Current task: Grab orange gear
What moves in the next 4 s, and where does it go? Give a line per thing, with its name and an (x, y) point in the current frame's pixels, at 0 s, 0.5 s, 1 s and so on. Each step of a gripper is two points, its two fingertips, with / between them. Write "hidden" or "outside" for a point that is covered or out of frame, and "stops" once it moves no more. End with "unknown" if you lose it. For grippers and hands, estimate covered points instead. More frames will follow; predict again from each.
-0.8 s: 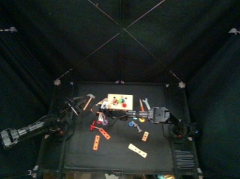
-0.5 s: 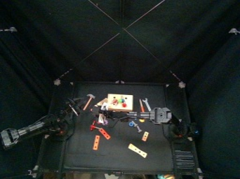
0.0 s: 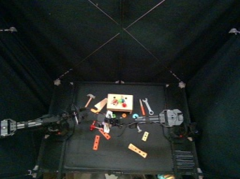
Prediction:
left gripper: (87, 108)/(88, 114) (89, 112)/(90, 118) (92, 115)/(91, 121) (92, 115)/(92, 121) (91, 113)/(92, 119) (95, 113)/(96, 119) stops
right gripper: (99, 116)/(97, 123) (111, 120)/(109, 127) (123, 124)/(121, 131) (134, 122)/(130, 128) (142, 121)/(136, 126) (142, 122)/(137, 127) stops

